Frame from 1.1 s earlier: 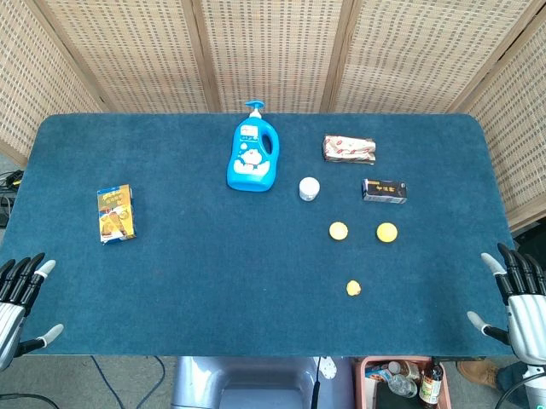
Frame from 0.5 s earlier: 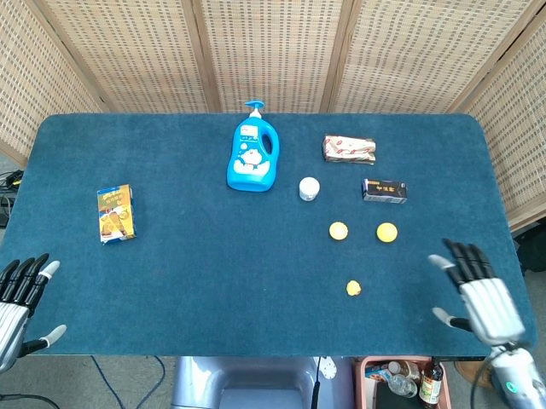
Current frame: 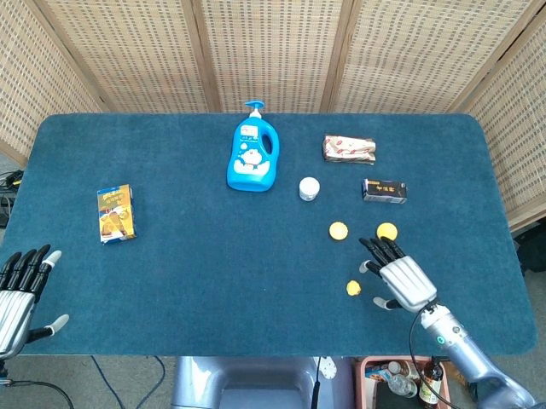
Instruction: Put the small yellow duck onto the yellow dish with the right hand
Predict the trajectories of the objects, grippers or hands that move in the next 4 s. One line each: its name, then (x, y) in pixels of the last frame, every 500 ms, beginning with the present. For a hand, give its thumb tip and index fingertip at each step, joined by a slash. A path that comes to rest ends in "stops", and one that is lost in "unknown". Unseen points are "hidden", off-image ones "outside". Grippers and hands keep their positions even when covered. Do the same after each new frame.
small yellow duck: (353, 288) (353, 288) (354, 289) (355, 288) (355, 259) (350, 235) (342, 228) stops
left robot hand: (67, 317)/(60, 252) (71, 315)/(66, 251) (71, 315)/(66, 251) (71, 314)/(66, 251) (71, 312)/(66, 248) (71, 307)/(63, 243) stops
right robot hand: (375, 299)/(361, 271) (362, 296)/(351, 275) (358, 297)/(349, 280) (357, 296)/(349, 281) (357, 267)/(350, 252) (351, 244)/(346, 228) (345, 237)/(338, 221) (344, 241)/(333, 218) (343, 245)/(326, 205)

